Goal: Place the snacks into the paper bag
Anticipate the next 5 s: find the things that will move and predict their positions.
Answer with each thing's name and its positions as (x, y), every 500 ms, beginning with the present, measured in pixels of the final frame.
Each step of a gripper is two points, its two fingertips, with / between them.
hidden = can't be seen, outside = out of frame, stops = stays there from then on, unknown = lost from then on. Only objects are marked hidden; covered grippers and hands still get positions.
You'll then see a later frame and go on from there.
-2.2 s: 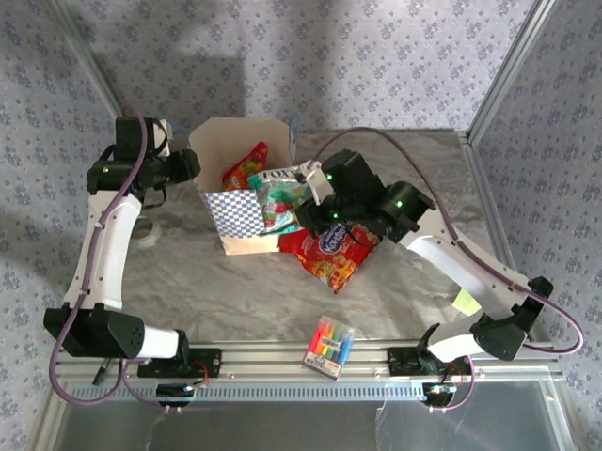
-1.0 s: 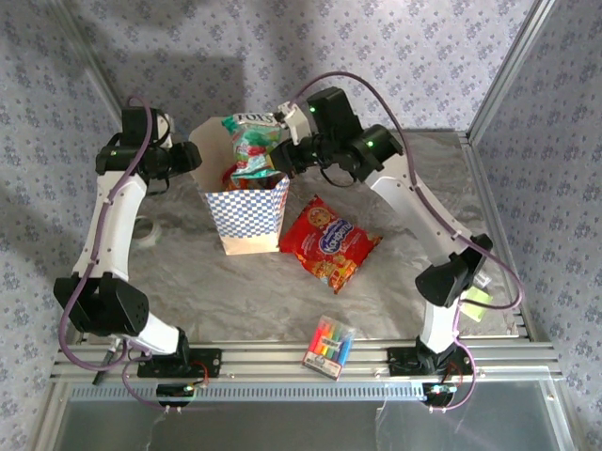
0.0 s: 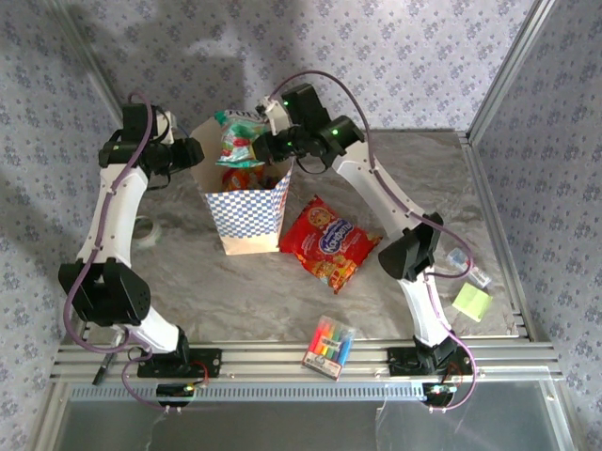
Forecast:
teal candy packet: (242, 138) (239, 143) (236, 149) (233, 154) (229, 169) (227, 175) stops
robot's left gripper: (181, 161)/(198, 154) (182, 161)/(199, 154) (182, 161)/(199, 154) (182, 161)/(199, 154) (183, 161)/(200, 154) (184, 161)/(200, 154) (184, 161)/(201, 154) (184, 161)/(201, 155) (185, 162)/(201, 155) (189, 164)/(206, 158) (192, 168)/(210, 162)
robot's right gripper: (253, 152)/(254, 152) (248, 159)/(249, 158) (249, 159)/(250, 159) (245, 166)/(248, 164) (239, 165)/(253, 159) (240, 165)/(252, 160) (240, 162)/(251, 156) (235, 165)/(247, 156) (230, 175)/(245, 161) (242, 181)/(259, 164) (256, 193)/(273, 172)

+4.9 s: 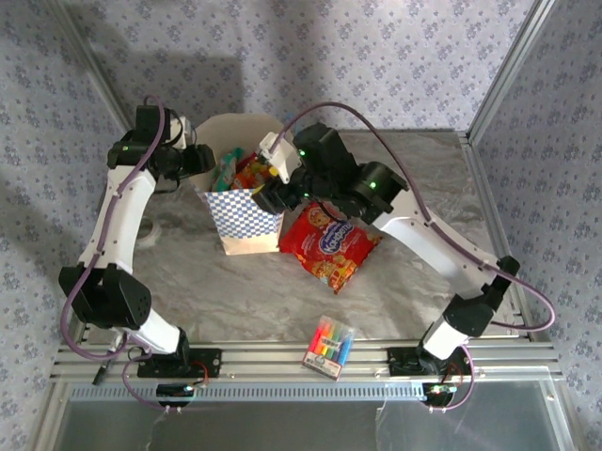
large red cookie packet: (329, 243) (329, 243) (329, 243) (329, 243) (329, 243) (329, 243) (330, 243) (331, 242) (336, 235) (341, 228) (343, 225)
robot's left gripper: (193, 167)/(210, 162) (189, 168)/(208, 163) (189, 169)/(208, 163) (187, 170)/(206, 165) (186, 172)/(206, 167) (186, 172)/(205, 167) (185, 173)/(205, 168) (186, 174)/(206, 169) (188, 175)/(208, 170) (189, 176)/(209, 171) (189, 182)/(210, 177)
robot's right gripper: (255, 194)/(271, 174) (288, 191)/(307, 171) (325, 192)/(347, 181) (345, 197)/(366, 191) (341, 218)/(361, 213) (336, 224)/(357, 218) (333, 229)/(359, 220) (336, 234)/(361, 226) (340, 229)/(362, 226) (358, 217)/(373, 222) (352, 212)/(377, 227)

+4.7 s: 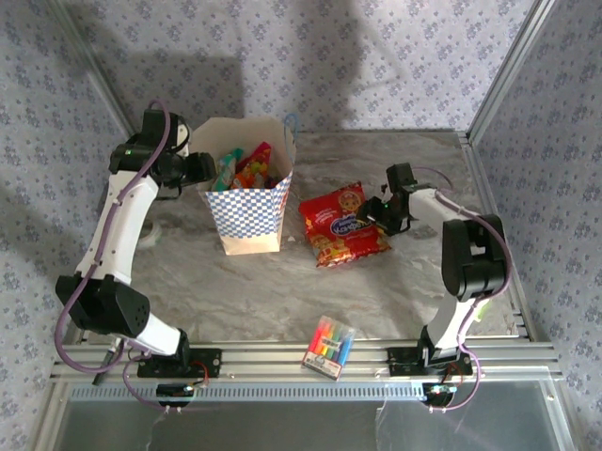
large red cookie packet: (343, 225) (343, 225) (343, 225) (340, 225) (340, 224) (341, 222) (345, 220) (350, 217) (351, 202) (351, 181) (350, 157)
robot's left gripper: (189, 177)/(210, 171) (189, 183)/(209, 177) (188, 183)/(209, 177) (189, 183)/(210, 177) (189, 183)/(210, 177) (188, 183)/(209, 177) (188, 183)/(209, 177) (187, 182)/(208, 176) (185, 173)/(207, 168) (178, 167)/(200, 162) (167, 168)/(191, 162)
robot's right gripper: (359, 220)/(374, 228) (351, 207)/(378, 218) (340, 221)/(367, 225) (342, 225)/(360, 227) (344, 225)/(356, 226) (350, 223)/(350, 223) (353, 220)/(354, 221) (355, 213)/(356, 213) (357, 198)/(358, 198) (358, 179)/(359, 179) (361, 159)/(361, 159)

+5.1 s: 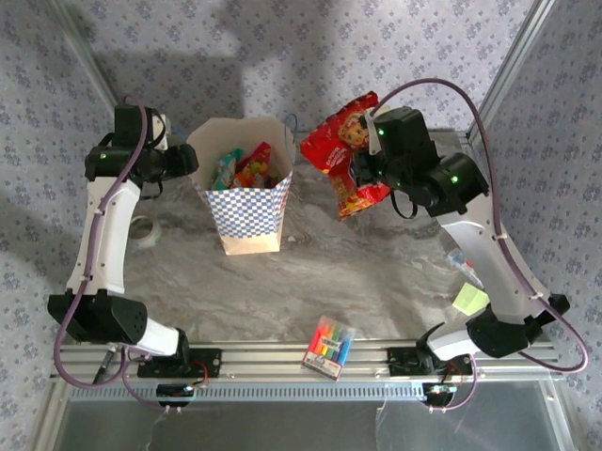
large red cookie packet: (350, 153) (324, 144) (277, 134) (245, 118) (237, 103) (240, 107) (237, 125) (240, 138) (241, 147) (239, 152) (235, 156)
robot's right gripper: (361, 156)/(362, 156) (338, 147)/(339, 147) (290, 137)/(291, 136) (257, 120)/(258, 120) (250, 104)/(250, 104) (251, 109)/(251, 109) (245, 124)/(245, 124) (246, 135)/(247, 135) (248, 144)/(249, 144) (240, 141)/(241, 141) (235, 147)/(236, 147)

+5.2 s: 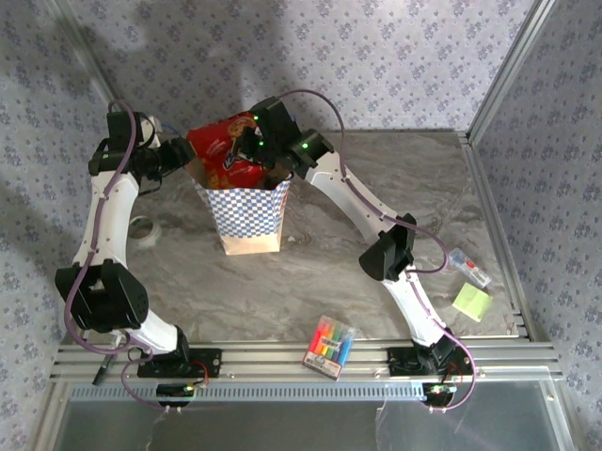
large red cookie packet: (233, 158) (239, 167) (243, 169) (243, 170) (243, 170) (243, 170) (243, 170) (243, 170) (253, 170) (284, 173) (310, 175)
blue checkered paper bag: (245, 183) (245, 183) (244, 183) (243, 183) (243, 183) (243, 183) (243, 183) (243, 183) (254, 184) (286, 185) (313, 186)
robot's left gripper: (173, 164)/(190, 153) (174, 165)/(191, 154) (176, 164)/(193, 153) (182, 158)/(200, 147) (178, 155)/(198, 146) (174, 155)/(195, 149) (169, 154)/(192, 149) (168, 142)/(182, 140) (203, 136)/(204, 136) (239, 130)/(239, 130) (275, 132)/(275, 132)
robot's right gripper: (236, 150)/(237, 150) (243, 159)/(243, 159) (248, 150)/(262, 157) (263, 152)/(273, 154) (253, 139)/(267, 139) (279, 139)/(301, 137) (286, 136)/(307, 134) (290, 126)/(297, 126) (300, 124)/(300, 124) (321, 125)/(322, 125) (370, 133)/(371, 133)

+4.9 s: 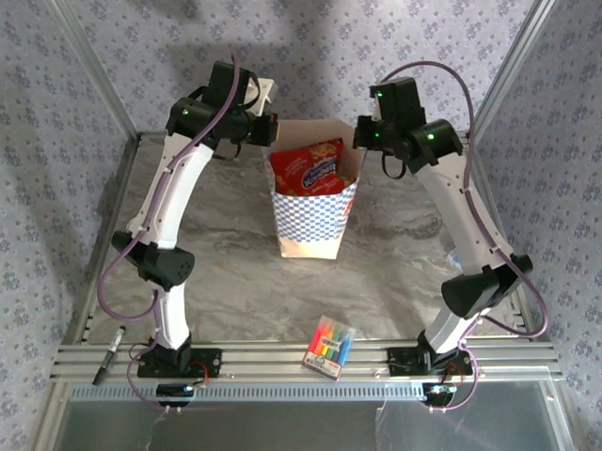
robot's left gripper: (273, 131)/(273, 131) (265, 135)/(265, 135) (253, 136)/(259, 137) (234, 141)/(256, 144) (199, 169)/(228, 172) (173, 188)/(212, 189) (169, 204)/(205, 203) (173, 210)/(206, 210) (174, 218)/(207, 218) (171, 217)/(203, 214) (171, 217)/(203, 214)
robot's right gripper: (362, 130)/(363, 130) (373, 133)/(374, 134) (368, 135)/(383, 139) (388, 145)/(412, 151) (416, 169)/(446, 178) (427, 196)/(457, 207) (418, 216)/(450, 224) (416, 214)/(449, 222) (406, 214)/(438, 218) (401, 215)/(433, 216) (401, 215)/(432, 216)

